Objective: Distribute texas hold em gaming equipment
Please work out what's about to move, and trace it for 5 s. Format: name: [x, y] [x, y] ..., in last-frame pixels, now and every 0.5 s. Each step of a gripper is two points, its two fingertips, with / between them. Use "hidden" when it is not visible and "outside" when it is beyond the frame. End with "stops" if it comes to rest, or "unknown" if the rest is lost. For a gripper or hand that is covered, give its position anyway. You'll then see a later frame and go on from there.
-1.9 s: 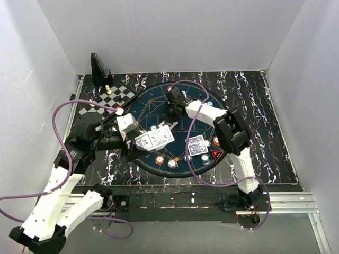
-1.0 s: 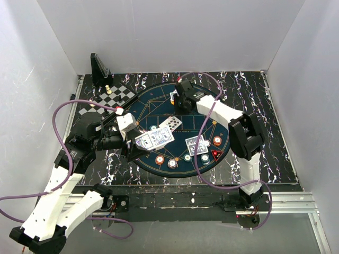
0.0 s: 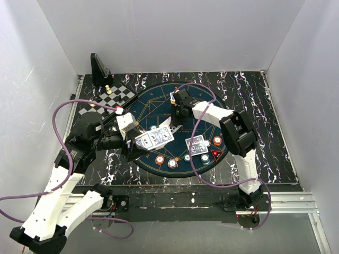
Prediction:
black spades playing card: [172, 125] [173, 126] [174, 127] [176, 129] [178, 130] [178, 130] hidden hidden hidden hidden hidden
right gripper: [172, 125]/[176, 125] [170, 114]/[175, 115] [167, 120]/[173, 120] [169, 125]/[174, 124] [167, 118]/[174, 119] [180, 112]/[183, 110] [170, 133]/[173, 131] [158, 142]/[162, 140] [156, 142]/[159, 141] [160, 141]/[163, 141] [164, 141]/[167, 140]

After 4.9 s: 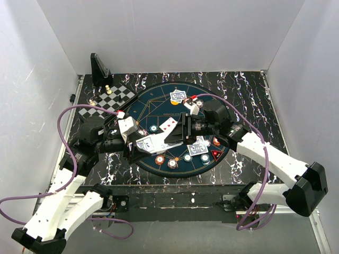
blue-backed red number card: [165, 140] [170, 139] [174, 138] [176, 137] [173, 137] [171, 136] [169, 134] [170, 133] [172, 133] stops
left gripper: [152, 154]/[146, 137] [153, 152]/[147, 135] [155, 150]/[148, 133] [156, 148]/[149, 133] [156, 147]/[149, 132] stops
right gripper: [164, 141]/[166, 140] [167, 138]/[169, 138] [166, 135]/[168, 135] [164, 132]/[167, 133] [160, 133]/[162, 134] [157, 132]/[160, 133] [170, 132]/[172, 133] [174, 133]/[176, 134] [176, 130]/[179, 130] [179, 126]/[181, 127] [178, 129]/[180, 130]

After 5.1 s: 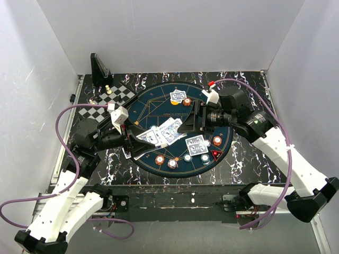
blue card deck box: [147, 140] [147, 139] [147, 138] [147, 137] [147, 135] [147, 134] [147, 132] stops
blue-backed red number card: [173, 132] [173, 131] [172, 131] [171, 131] [170, 128] [168, 125] [167, 122] [168, 122] [170, 123] [171, 123] [176, 114]
blue-backed playing card: [162, 134] [162, 133] [163, 132] [163, 131] [162, 129] [162, 127] [161, 125] stops
left gripper: [155, 145]/[148, 131] [155, 144]/[147, 130] [155, 143]/[147, 129] [155, 142]/[147, 128] [154, 140]/[146, 127] [154, 139]/[146, 126] [154, 137]/[146, 125] stops
right gripper: [177, 130]/[179, 131] [177, 131]/[180, 133] [178, 133]/[180, 134] [179, 134]/[181, 136] [173, 134]/[175, 137] [167, 135]/[169, 137] [161, 135]/[163, 138] [162, 136]/[164, 138] [164, 136]/[166, 138] [166, 135]/[168, 137] [168, 128]/[170, 130]

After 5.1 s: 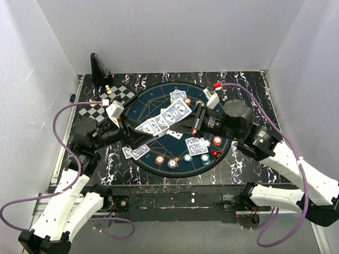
blue card deck box: [146, 131] [145, 131] [143, 133] [142, 133] [141, 133] [140, 133] [139, 133] [140, 133] [142, 133] stops
blue-backed red number card: [176, 112] [204, 93] [196, 103] hidden hidden hidden [179, 129] stops
red ace playing card: hidden hidden [240, 171] [246, 173] stops
left gripper: [154, 135]/[145, 123] [152, 136]/[142, 124] [150, 138]/[140, 125] [149, 138]/[138, 125] [148, 139]/[137, 125] [147, 139]/[137, 125] [147, 139]/[136, 125] [148, 139]/[137, 126] [149, 139]/[139, 126] stops
right gripper: [169, 127]/[171, 129] [196, 107]/[198, 109] [195, 115]/[198, 116] [184, 125]/[188, 126] [152, 123]/[156, 125] [144, 122]/[149, 124] [161, 116]/[166, 117] [181, 110]/[186, 108] [166, 117]/[170, 115] [152, 127]/[156, 127] [152, 128]/[156, 129]

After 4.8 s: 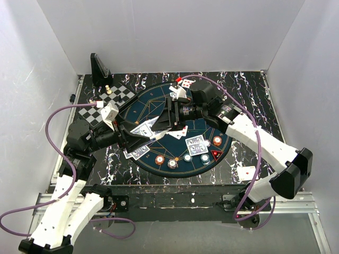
blue card deck box: [142, 133] [145, 139] [151, 154] [155, 164] stops
blue-backed playing card: [158, 125] [157, 128] [145, 140] [137, 148] [137, 148] [137, 148] [137, 148] [137, 148] [137, 148] [138, 147] [144, 146]
left gripper: [150, 138]/[140, 125] [150, 138]/[144, 126] [148, 135]/[145, 129] [147, 133]/[146, 131] [147, 133]/[145, 131] [145, 133]/[139, 127] [144, 133]/[133, 123] [140, 131]/[126, 119] [137, 128]/[123, 118] stops
right gripper: [151, 129]/[155, 129] [154, 128]/[157, 129] [159, 128]/[162, 130] [162, 128]/[168, 130] [163, 127]/[173, 131] [157, 133]/[169, 136] [152, 139]/[165, 141] [147, 140]/[161, 142] [142, 140]/[154, 137] [139, 143]/[149, 138] [147, 141]/[154, 138]

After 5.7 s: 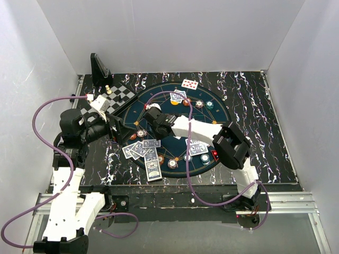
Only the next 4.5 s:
blue-backed playing card: [152, 143] [151, 144] [142, 146] [145, 144] [145, 144] [145, 144] [145, 144] [153, 142] stops
right gripper: [157, 139]/[161, 138] [145, 152]/[150, 149] [147, 151]/[152, 149] [158, 145]/[163, 145] [153, 145]/[159, 145] [149, 145]/[155, 144] [148, 144]/[154, 143] [158, 141]/[163, 140] [146, 143]/[152, 142] [151, 144]/[157, 143]

